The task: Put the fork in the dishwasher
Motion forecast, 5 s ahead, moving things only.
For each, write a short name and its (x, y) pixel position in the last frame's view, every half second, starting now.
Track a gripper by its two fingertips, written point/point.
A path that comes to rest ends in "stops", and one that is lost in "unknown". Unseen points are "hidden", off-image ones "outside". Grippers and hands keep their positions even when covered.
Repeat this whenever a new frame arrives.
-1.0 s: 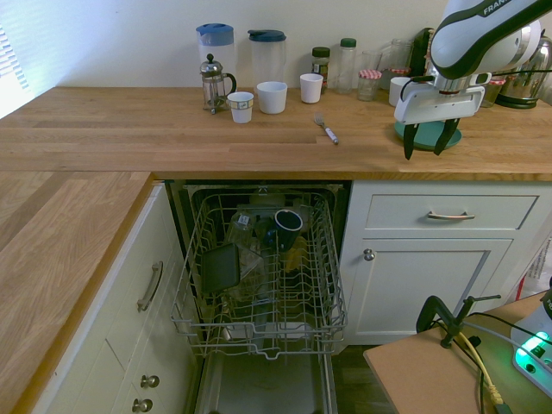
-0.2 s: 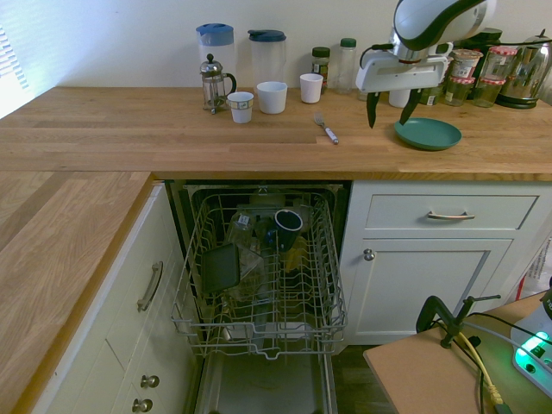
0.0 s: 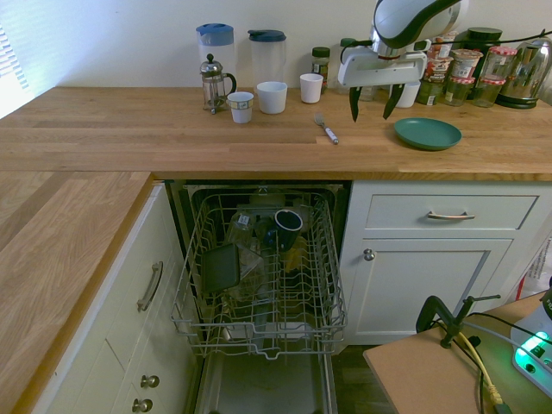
white-handled fork: (327, 129) (327, 129) (327, 129) (327, 129) (327, 129) (327, 129) (328, 128) (331, 109) (326, 122) (316, 143) (308, 162)
robot gripper: (354, 121)/(385, 118) (329, 122)/(357, 120) (316, 129)/(341, 126) (318, 129)/(337, 128) (320, 130)/(334, 129) (322, 131)/(332, 130) (324, 129)/(330, 129) (327, 111)/(334, 111) (322, 123)/(329, 123) (312, 144)/(320, 144) (304, 162)/(311, 161)

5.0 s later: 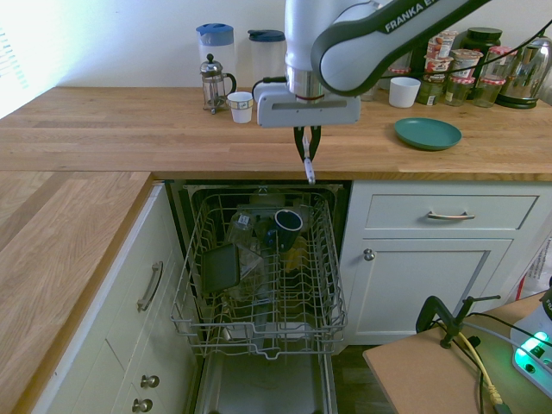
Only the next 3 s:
white-handled fork: (308, 162) (291, 226) (295, 264) (297, 270) (297, 273) (285, 298) (285, 298)
robot gripper: (304, 162)/(311, 161) (286, 223)/(294, 222) (291, 260)/(299, 260) (293, 268)/(301, 267) (292, 272)/(301, 271) (281, 274)/(312, 269) (279, 251)/(313, 247)

